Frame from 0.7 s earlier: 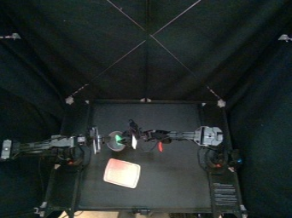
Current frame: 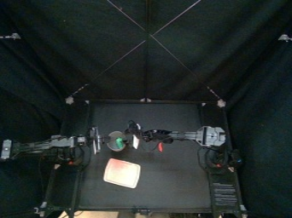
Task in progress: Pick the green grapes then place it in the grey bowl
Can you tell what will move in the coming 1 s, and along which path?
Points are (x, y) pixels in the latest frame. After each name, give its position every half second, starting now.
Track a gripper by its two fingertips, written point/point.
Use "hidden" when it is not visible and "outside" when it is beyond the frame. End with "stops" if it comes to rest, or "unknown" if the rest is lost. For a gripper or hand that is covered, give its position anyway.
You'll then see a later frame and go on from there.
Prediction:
right gripper: (120, 143)/(122, 133) (141, 149)/(141, 138) (154, 152)/(153, 141)

